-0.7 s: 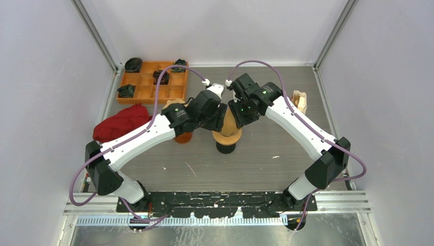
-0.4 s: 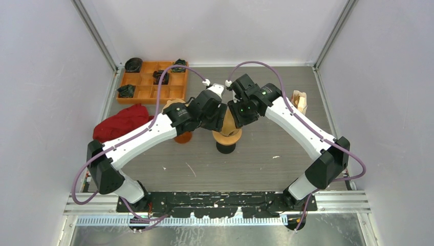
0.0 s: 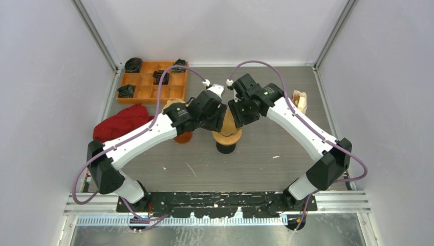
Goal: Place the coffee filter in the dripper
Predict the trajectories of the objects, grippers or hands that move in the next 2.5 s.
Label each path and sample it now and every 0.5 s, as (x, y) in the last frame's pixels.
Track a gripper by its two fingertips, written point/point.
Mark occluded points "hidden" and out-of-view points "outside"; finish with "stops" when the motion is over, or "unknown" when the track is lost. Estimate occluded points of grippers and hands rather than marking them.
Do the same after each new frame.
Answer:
robot's left gripper: (209, 121)/(221, 124) (209, 122)/(222, 125) (203, 118)/(222, 123) (173, 107)/(195, 108) (130, 118)/(153, 115) (119, 130)/(143, 126)
robot's right gripper: (237, 126)/(245, 123) (237, 123)/(247, 119) (241, 116)/(256, 111) (256, 111)/(280, 107) (272, 111)/(296, 111) (280, 114)/(304, 116)

